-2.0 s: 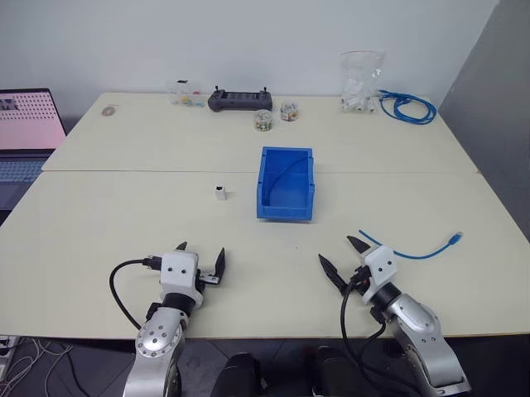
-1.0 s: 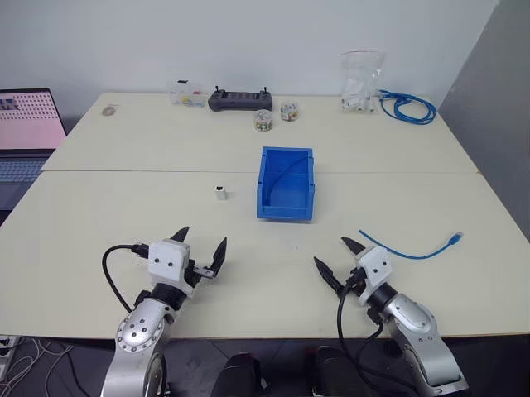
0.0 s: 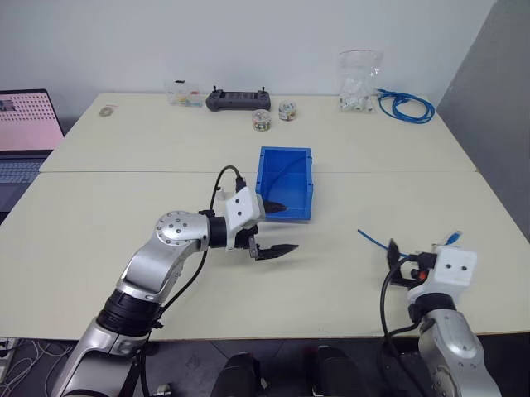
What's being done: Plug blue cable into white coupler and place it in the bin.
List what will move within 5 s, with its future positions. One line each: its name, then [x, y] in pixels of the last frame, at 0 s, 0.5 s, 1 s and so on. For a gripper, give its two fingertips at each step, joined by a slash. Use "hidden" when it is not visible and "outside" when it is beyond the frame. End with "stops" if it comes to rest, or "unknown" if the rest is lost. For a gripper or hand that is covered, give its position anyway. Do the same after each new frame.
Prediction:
short blue ethernet cable: [413, 252] [413, 252] [415, 255] [423, 261] [382, 261] [298, 270] [282, 265] [280, 265] [280, 265] [286, 264] [308, 255]
left gripper: [287, 208]/[299, 246] [304, 224]/[311, 264] [309, 222]/[315, 263] [302, 223]/[307, 265] [253, 245]/[262, 286] [190, 265]/[202, 304] [190, 252]/[201, 289] [214, 243]/[224, 278] [221, 244]/[228, 272] [232, 256]/[234, 265] [251, 256]/[254, 262]
right gripper: [392, 238]/[437, 245] [419, 245]/[459, 252] [441, 247]/[451, 249] [440, 237]/[447, 237] [343, 238]/[345, 234] [264, 261]/[265, 257] [252, 260]/[253, 247] [283, 282]/[284, 251] [290, 284]/[296, 251] [291, 277]/[298, 244] [304, 288]/[308, 252]

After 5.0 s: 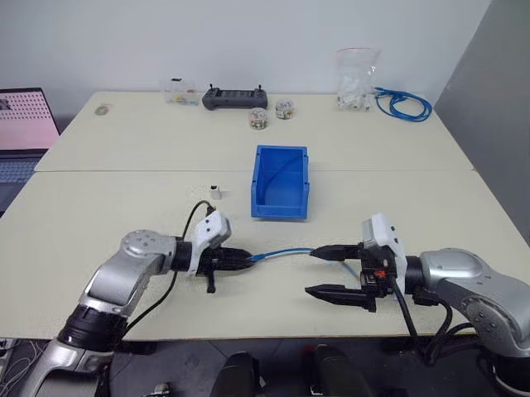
short blue ethernet cable: [310, 255] [348, 208] [358, 196] [363, 187] [365, 182] [367, 177] [365, 175] [353, 179] [353, 179] [352, 180] [346, 186]
left gripper: [253, 256]/[255, 262] [280, 237]/[282, 241] [283, 240]/[285, 244] [285, 241]/[287, 245] [284, 239]/[287, 246] [281, 235]/[285, 247] [238, 237]/[256, 250] [190, 203]/[229, 209] [199, 198]/[229, 202] [208, 195]/[227, 197] [217, 198]/[228, 200]
right gripper: [305, 289]/[309, 253] [289, 277]/[301, 251] [285, 250]/[293, 235] [282, 240]/[287, 232] [282, 239]/[285, 233] [281, 235]/[283, 231] [293, 217]/[296, 213] [287, 218]/[290, 214] [285, 219]/[288, 215] [283, 220]/[287, 215] [282, 225]/[285, 220]

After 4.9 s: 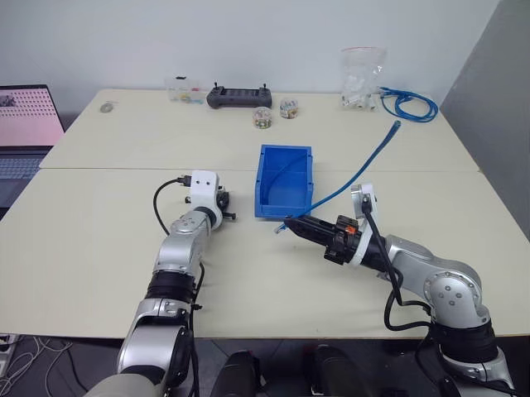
short blue ethernet cable: [350, 180] [330, 208] [310, 236] [281, 260] [266, 268] [251, 276] [248, 283] [252, 276] [275, 220] [304, 154] [270, 151]
white coupler: [219, 191] [235, 221] [251, 252] [260, 270] [258, 273] [257, 275] [257, 276] [261, 279] [269, 250] [279, 213] [275, 194]
left gripper: [213, 193]/[225, 194] [232, 221]/[241, 228] [250, 249]/[256, 262] [262, 266]/[265, 282] [260, 267]/[264, 282] [259, 268]/[263, 283] [260, 269]/[265, 284] [263, 271]/[268, 286] [252, 247]/[263, 270] [238, 216]/[256, 248] [232, 191]/[253, 220]
right gripper: [283, 222]/[286, 217] [279, 239]/[281, 233] [275, 255]/[277, 249] [268, 264]/[269, 257] [261, 265]/[262, 259] [254, 266]/[255, 260] [253, 267]/[254, 261] [259, 270]/[260, 264] [270, 239]/[272, 234] [282, 199]/[285, 195] [275, 173]/[276, 170]

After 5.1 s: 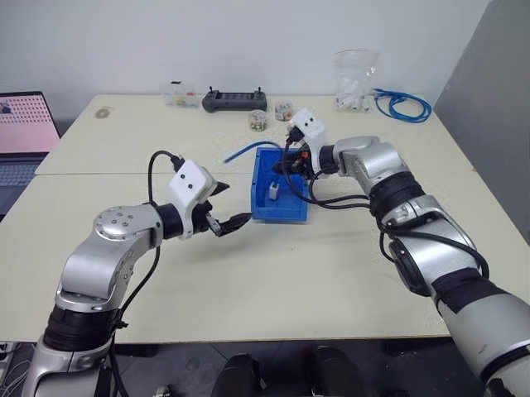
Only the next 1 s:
short blue ethernet cable: [262, 153] [243, 186] [256, 241]
left gripper: [230, 186]/[253, 214] [241, 179]/[265, 209] [207, 189]/[233, 213]
right gripper: [272, 170]/[274, 166] [256, 138]/[276, 118] [313, 176]/[327, 151]

